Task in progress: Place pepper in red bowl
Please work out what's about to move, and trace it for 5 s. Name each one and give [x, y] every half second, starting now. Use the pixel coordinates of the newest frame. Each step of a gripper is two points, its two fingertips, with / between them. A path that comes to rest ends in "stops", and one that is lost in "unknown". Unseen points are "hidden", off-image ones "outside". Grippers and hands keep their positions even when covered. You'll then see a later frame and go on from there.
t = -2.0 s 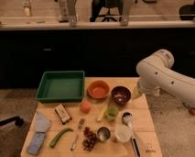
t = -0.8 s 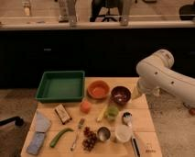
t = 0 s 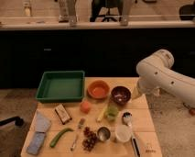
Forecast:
robot's right gripper: [156, 96]/[132, 101] [156, 96]/[132, 101] [155, 97]/[131, 102] [153, 97]/[131, 105] [143, 98]/[124, 111] [136, 100]/[119, 115] [128, 102]/[113, 120] [119, 103]/[105, 123] [111, 104]/[99, 125] stops

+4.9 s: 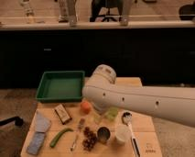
robot's right gripper: [111, 104]/[99, 125] [99, 106]/[90, 131] [88, 110]/[82, 136] [80, 114]/[77, 140] [71, 117]/[71, 143] [68, 119]/[69, 144] [69, 119]/[69, 144] [64, 122]/[67, 147] [45, 131]/[55, 151] [45, 133]/[56, 150] [49, 130]/[60, 148]

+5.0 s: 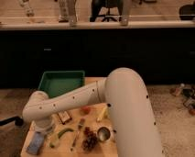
green chili pepper: [60, 136] [60, 136] [60, 136] [60, 136] [60, 136] [61, 136] [62, 137] [61, 138] [58, 137] [53, 133] [49, 125]
robot's right gripper: [49, 130]/[60, 148] [53, 132]/[63, 149] [53, 132]/[64, 149] [53, 132]/[65, 148] [54, 132]/[65, 147] [57, 136]/[61, 142] [59, 139]/[60, 140] [59, 139]/[60, 140] [55, 139]/[56, 140] [51, 136]/[52, 137] [47, 127]/[48, 129]

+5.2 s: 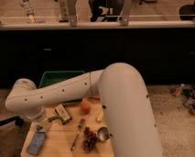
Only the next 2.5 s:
green chili pepper: [48, 121] [47, 112] [50, 111] [51, 111] [52, 109] [57, 104]
robot's right gripper: [46, 124]/[47, 125] [46, 114]/[47, 116] [50, 113]/[51, 114] [51, 113]/[52, 114] [52, 112]/[52, 113] [57, 105]/[57, 106]

